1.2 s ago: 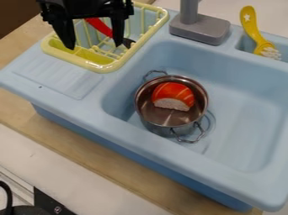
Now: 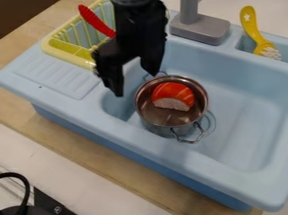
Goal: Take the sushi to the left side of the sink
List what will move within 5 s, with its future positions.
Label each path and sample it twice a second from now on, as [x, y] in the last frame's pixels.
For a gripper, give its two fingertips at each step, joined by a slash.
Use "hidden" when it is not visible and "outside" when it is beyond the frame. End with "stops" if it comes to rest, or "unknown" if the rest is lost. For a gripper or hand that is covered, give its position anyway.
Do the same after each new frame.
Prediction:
salmon sushi toy: [173, 97] [173, 97] [173, 97] [173, 97] [173, 97] [170, 104] [169, 107] [167, 107] [154, 83] [129, 55] [89, 44]
black robot gripper: [119, 96]/[154, 75] [141, 114]/[164, 82] [153, 112]/[171, 80] [159, 111]/[175, 82] [160, 112]/[176, 85] [160, 120]/[176, 92] [164, 121]/[178, 97] [164, 120]/[177, 98] [149, 96]/[163, 74] [123, 68]/[137, 46] [86, 55]/[97, 35]

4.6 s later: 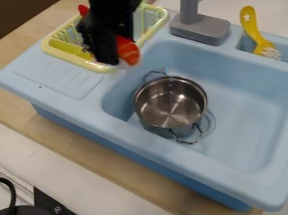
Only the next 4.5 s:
salmon sushi toy: [116, 51] [82, 43] [59, 38] [62, 40] stops
black robot gripper: [111, 64]/[125, 42] [79, 53]/[89, 33] [58, 47]/[66, 27] [61, 49]/[68, 29] [60, 52]/[69, 30] [68, 49]/[78, 26] [75, 46]/[87, 22] [84, 49]/[100, 24] [100, 80]/[131, 61] [149, 94]/[194, 88]

